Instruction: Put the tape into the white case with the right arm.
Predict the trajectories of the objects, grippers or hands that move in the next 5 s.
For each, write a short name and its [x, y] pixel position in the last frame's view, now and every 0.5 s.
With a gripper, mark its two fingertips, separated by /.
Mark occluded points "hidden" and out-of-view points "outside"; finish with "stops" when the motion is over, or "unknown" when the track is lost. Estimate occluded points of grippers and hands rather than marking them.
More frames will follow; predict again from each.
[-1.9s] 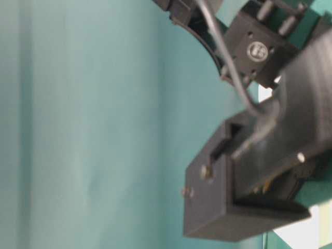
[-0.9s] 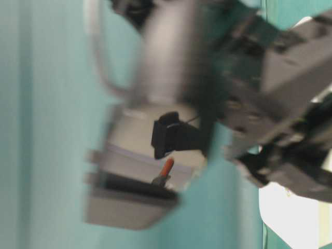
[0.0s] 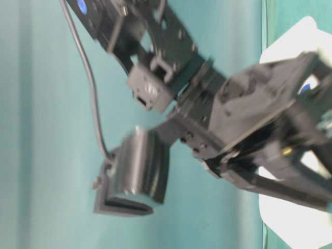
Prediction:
green tape roll: hidden [287, 191] [273, 189] [291, 195] [303, 200] stops
robot's right gripper: outside [275, 190]/[272, 188] [258, 185]/[256, 184] [262, 185]/[252, 177] [279, 161]/[263, 152] [276, 74]/[261, 74] outside/[260, 7] outside outside outside outside

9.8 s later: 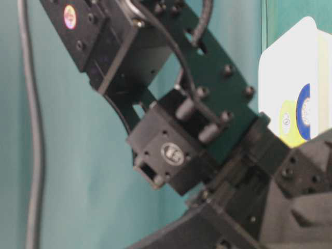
red tape roll: hidden hidden [251, 235] [251, 180] [251, 125] [257, 81] [283, 81] [292, 81] [299, 81] stops
robot's right gripper: outside outside [258, 245]/[254, 241] [247, 210]/[245, 207] [243, 127]/[241, 125] [256, 82]/[254, 81] [257, 84]/[250, 82] [271, 76]/[253, 70] [269, 13]/[251, 15] outside outside

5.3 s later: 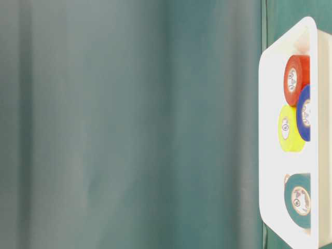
robot's right gripper: outside outside [330, 13]/[296, 45] outside/[317, 178] outside outside outside outside outside outside outside

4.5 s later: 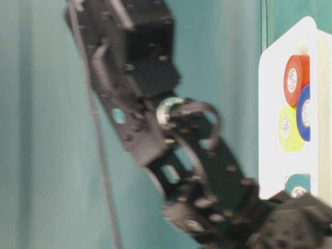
black tape roll: hidden hidden hidden [260, 177] [265, 109] [272, 87] [298, 79] [301, 75] [304, 72] stops
robot's right gripper: outside outside outside [269, 189]/[266, 186] [270, 115]/[267, 113] [280, 84]/[277, 83] [292, 83]/[269, 79] [283, 45]/[261, 46] outside outside outside

